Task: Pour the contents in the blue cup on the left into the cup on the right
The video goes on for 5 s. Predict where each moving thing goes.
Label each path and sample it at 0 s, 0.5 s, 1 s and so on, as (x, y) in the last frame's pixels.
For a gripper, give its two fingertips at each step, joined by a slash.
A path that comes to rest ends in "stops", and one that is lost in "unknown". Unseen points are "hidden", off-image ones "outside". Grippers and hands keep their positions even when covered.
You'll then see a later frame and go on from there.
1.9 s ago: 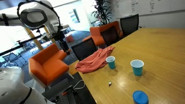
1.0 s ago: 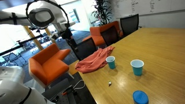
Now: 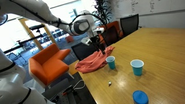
teal plastic cup: (111, 62) (111, 62) (111, 62) (111, 62) (111, 62) (111, 62) (111, 62) (110, 57) (113, 53) (131, 56) (140, 59)
gripper: (104, 54)/(99, 51) (107, 56)/(102, 53) (111, 60)/(106, 56) (114, 64)/(109, 59) (115, 64)/(111, 59) (115, 64)/(113, 61) (114, 63)/(113, 63) (112, 58)/(112, 58) (115, 52)/(115, 51) (133, 52)/(132, 52) (147, 56)/(147, 56)

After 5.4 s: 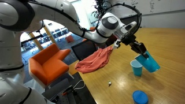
gripper: (148, 57)/(147, 57) (151, 60)/(151, 60) (147, 59)/(146, 59) (145, 56)/(145, 57) (143, 57)/(143, 57) (142, 56)/(142, 57) (143, 56)/(143, 57) (143, 56)/(143, 57) (143, 56)/(143, 56) (141, 55)/(141, 55) (141, 54)/(141, 55)

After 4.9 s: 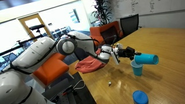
teal plastic cup: (146, 59) (146, 59) (146, 58) (146, 54) (138, 49) (128, 43) (122, 44) (114, 47) (108, 50) (108, 52) (110, 56)
gripper: (141, 54)/(141, 55) (141, 54)/(141, 54) (141, 53)/(141, 54) (141, 51)/(141, 52) (136, 43)/(137, 44) (125, 39)/(125, 40) (121, 40)/(121, 40) (117, 43)/(117, 43) (109, 48)/(109, 48) (110, 50)/(110, 50) (111, 55)/(111, 55)

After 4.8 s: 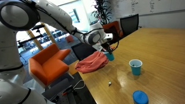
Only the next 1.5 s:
teal plastic cup: (109, 55) (110, 57) (112, 59) (112, 61)
gripper: (111, 54)/(111, 54) (112, 56)/(112, 56) (114, 58)/(114, 58) (114, 60)/(114, 60)

